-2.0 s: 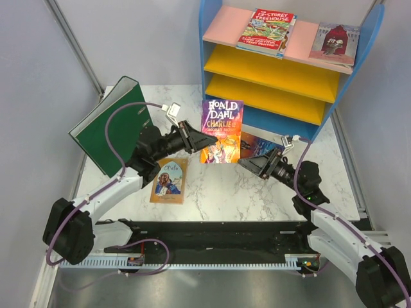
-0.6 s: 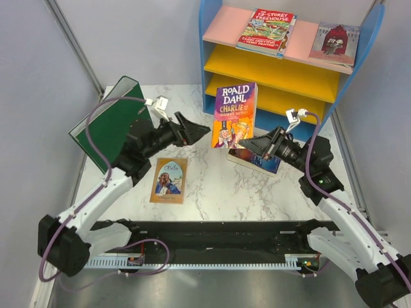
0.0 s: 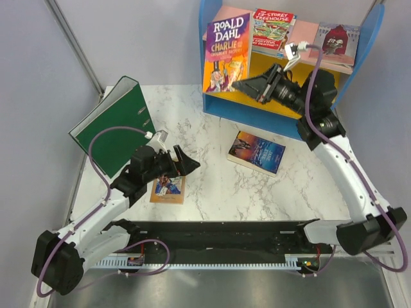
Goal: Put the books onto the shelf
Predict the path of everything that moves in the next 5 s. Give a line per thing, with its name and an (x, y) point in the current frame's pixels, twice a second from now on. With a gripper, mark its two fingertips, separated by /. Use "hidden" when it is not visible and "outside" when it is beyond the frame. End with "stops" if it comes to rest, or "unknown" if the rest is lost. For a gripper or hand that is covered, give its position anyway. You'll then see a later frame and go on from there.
Roald Dahl Charlie book: (227, 53) (241, 40) (255, 26) (269, 12) (268, 20) (268, 24) stops
robot's left gripper: (184, 165)/(199, 164) (184, 183)/(198, 182) (185, 184)/(199, 184) (185, 184)/(199, 184) (186, 183)/(199, 183) (186, 182)/(199, 183) (185, 182)/(199, 183) (185, 182)/(199, 183) (185, 182)/(199, 183) (186, 183)/(200, 183) (201, 163)/(217, 161)
robot's right gripper: (236, 83)/(236, 83) (261, 26)/(261, 26) (273, 26)/(274, 27) (273, 31)/(273, 32) (271, 37)/(271, 38) (273, 31)/(273, 42) (273, 30)/(273, 44) (275, 30)/(274, 48) (277, 39)/(278, 56) (272, 91)/(281, 103) (270, 151)/(281, 159)

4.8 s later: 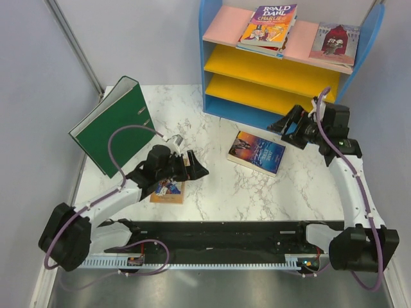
blue Jane Eyre book: (256, 153) (256, 153) (257, 153) (254, 160) (250, 167) (248, 173) (247, 173) (246, 173) (246, 174) (245, 170) (242, 168)
robot's left gripper: (192, 173)/(208, 172) (217, 148)/(233, 145) (233, 154)/(237, 154) (231, 165)/(231, 165) (237, 204)/(254, 208) (216, 168)/(235, 172) (216, 166)/(233, 168) (222, 180)/(238, 181) (227, 185)/(242, 187) stops
robot's right gripper: (269, 128)/(282, 137) (274, 177)/(281, 183) (277, 169)/(283, 175) (271, 163)/(277, 168) (260, 150)/(269, 155) (269, 153)/(280, 160) (262, 176)/(270, 184) (256, 171)/(263, 178) (257, 166)/(264, 172) (254, 162)/(259, 166) (246, 162)/(251, 165)

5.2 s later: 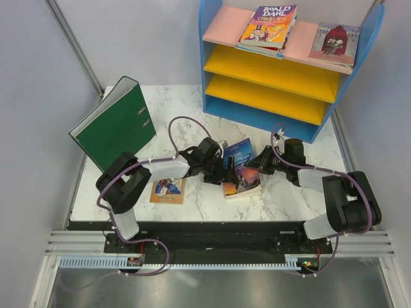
blue Jane Eyre book: (240, 169) (233, 164) (234, 154) (236, 156) (243, 138) (247, 132) (247, 133) (251, 130) (252, 119) (252, 108) (250, 99)
robot's left gripper: (221, 183)/(237, 183) (204, 170)/(218, 169) (228, 160)/(230, 160) (229, 164)/(232, 164) (236, 144)/(238, 145) (241, 140)/(243, 140) (239, 140)/(243, 139) (216, 145)/(225, 147) (203, 165)/(214, 167) (198, 178)/(208, 179) (196, 183)/(206, 184)
robot's right gripper: (246, 166)/(247, 166) (240, 160)/(241, 161) (239, 149)/(240, 150) (239, 155)/(246, 158) (250, 158)/(254, 160) (254, 158)/(254, 159) (254, 158)/(255, 159) (255, 143)/(256, 145) (255, 133)/(256, 135) (256, 124)/(257, 125) (254, 113)/(255, 114)

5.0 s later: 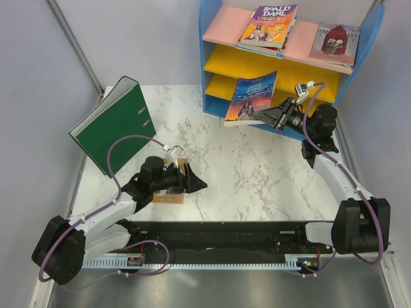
blue Jane Eyre book: (250, 99) (250, 94) (250, 92) (250, 90) (254, 86) (253, 84) (253, 79) (252, 75) stops
robot's right gripper: (254, 113)/(255, 114) (254, 108)/(255, 109) (254, 105)/(255, 107) (255, 103)/(255, 105) (257, 100)/(258, 101) (256, 101)/(257, 103) (258, 90)/(258, 93) (259, 84)/(260, 92) (260, 91)/(261, 100) (260, 102)/(261, 106) (248, 103)/(249, 105)

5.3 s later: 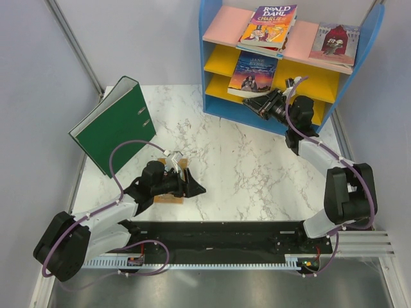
blue Jane Eyre book: (252, 74) (249, 68) (247, 61) stops
orange Othello book: (169, 181) (169, 181) (169, 181) (169, 181) (169, 181) (169, 181) (171, 179) (177, 170) (186, 160) (186, 164) (189, 160)
robot's left gripper: (195, 188)/(205, 189) (194, 189)/(205, 190) (194, 189)/(205, 190) (193, 188)/(204, 189) (166, 175)/(183, 168) (154, 189)/(170, 178) (156, 187)/(171, 176) (158, 185)/(173, 175) (165, 171)/(178, 166) (179, 161)/(180, 161) (184, 152)/(184, 152)
robot's right gripper: (244, 100)/(245, 102) (241, 96)/(242, 97) (239, 88)/(240, 89) (237, 87)/(238, 89) (224, 132)/(233, 135) (192, 182)/(203, 185) (176, 180)/(183, 183) (182, 180)/(182, 180) (195, 166)/(195, 166) (195, 175)/(195, 175) (210, 163)/(221, 163)

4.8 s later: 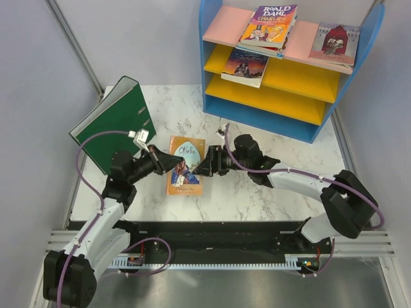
orange Othello book: (186, 166) (195, 153) (210, 144) (218, 140) (222, 134) (218, 116) (220, 93) (227, 82) (235, 78) stops
robot's left gripper: (182, 158)/(182, 158) (193, 145)/(193, 145) (208, 133)/(208, 133) (214, 132)/(214, 132) (207, 129)/(214, 128) (184, 151)/(196, 150) (178, 165)/(190, 164) (176, 169)/(189, 168) (176, 169)/(189, 168) (176, 170)/(189, 169) (175, 173)/(188, 172)
robot's right gripper: (195, 171)/(204, 169) (216, 165)/(225, 166) (217, 164)/(224, 165) (219, 164)/(220, 164) (224, 158)/(224, 158) (219, 140)/(219, 140) (223, 114)/(223, 114) (229, 104)/(229, 104) (240, 95)/(240, 96) (243, 89)/(244, 92) (247, 86)/(247, 86)

